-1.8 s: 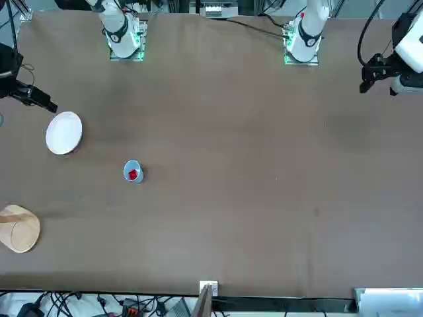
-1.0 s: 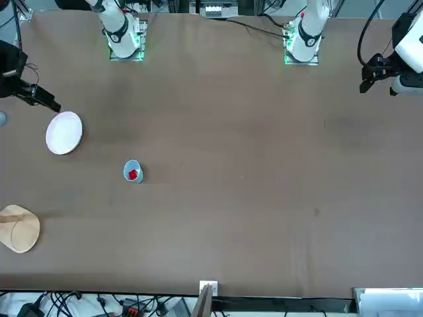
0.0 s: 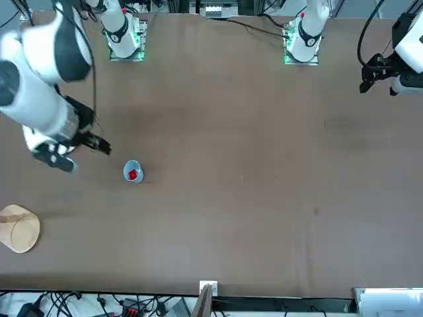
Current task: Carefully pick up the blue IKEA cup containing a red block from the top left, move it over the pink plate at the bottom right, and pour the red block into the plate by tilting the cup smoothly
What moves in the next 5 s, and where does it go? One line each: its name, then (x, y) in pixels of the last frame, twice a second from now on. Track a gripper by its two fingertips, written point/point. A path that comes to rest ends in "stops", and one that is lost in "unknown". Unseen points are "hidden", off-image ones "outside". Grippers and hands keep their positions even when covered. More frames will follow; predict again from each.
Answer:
left gripper: (108, 155)/(110, 150) (124, 178)/(125, 172) (133, 180)/(135, 174) (141, 182)/(142, 175) (143, 181)/(142, 173) (145, 177)/(139, 170) (148, 174)/(137, 168) (150, 173)/(137, 167) (151, 172)/(137, 167) (150, 173)/(137, 168) (146, 174)/(139, 170)

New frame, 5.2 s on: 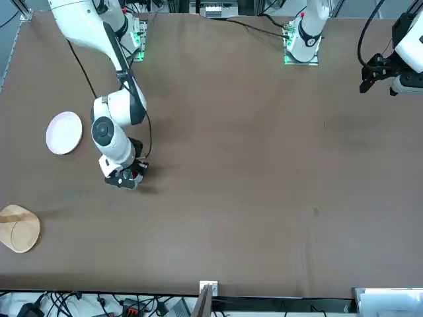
blue cup: (133, 172) (133, 172) (118, 162) (104, 152) (89, 141) (73, 131) (65, 128) (67, 124) (71, 118) stops
left gripper: (143, 174)/(140, 172) (143, 174)/(139, 172) (128, 164)/(125, 162) (114, 154)/(111, 152) (98, 144)/(95, 141) (82, 133)/(79, 130) (73, 127)/(71, 125) (71, 123)/(69, 122) (73, 120)/(71, 118) (74, 118)/(72, 116) (70, 117)/(68, 116)

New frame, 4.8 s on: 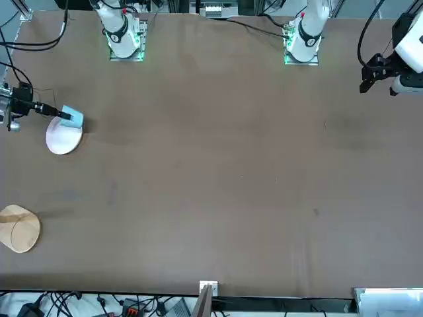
left gripper: (71, 118)/(69, 116) (69, 117)/(67, 116) (67, 116)/(66, 116) (66, 116)/(66, 117) (66, 115)/(66, 117) (65, 112)/(64, 114) (63, 110)/(62, 113) (62, 110)/(62, 113) (62, 110)/(61, 112) (61, 109)/(60, 112) (57, 106)/(57, 109)

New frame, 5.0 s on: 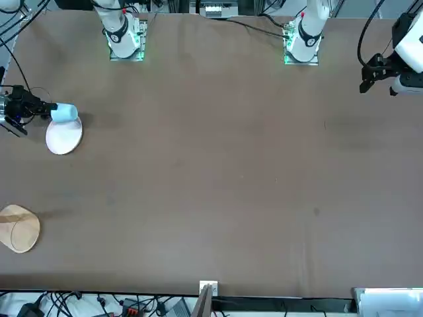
blue cup: (64, 113) (65, 113) (64, 116) (63, 124) (64, 136) (73, 150) (80, 157) (86, 154) (96, 153) (117, 155) (126, 159)
left gripper: (57, 106)/(57, 109) (58, 106)/(57, 109) (58, 109)/(57, 112) (57, 118)/(57, 120) (60, 132)/(59, 134) (74, 148)/(73, 147) (86, 158)/(84, 155) (93, 159)/(92, 156) (103, 161)/(103, 157) (121, 167)/(122, 163) (131, 176)/(132, 171)

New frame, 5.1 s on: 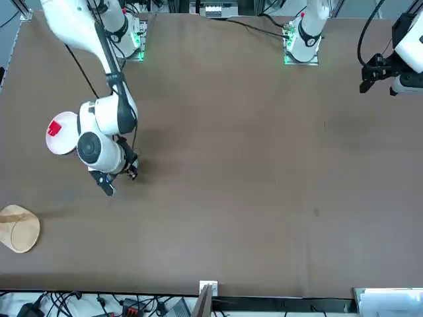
left gripper: (133, 178)/(133, 174) (135, 180)/(135, 175) (136, 181)/(135, 175) (137, 182)/(134, 174) (137, 184)/(134, 174) (132, 188)/(129, 177) (117, 192)/(117, 184) (94, 189)/(96, 183) (62, 153)/(64, 149) (54, 128)/(56, 123) (54, 122)/(56, 117)

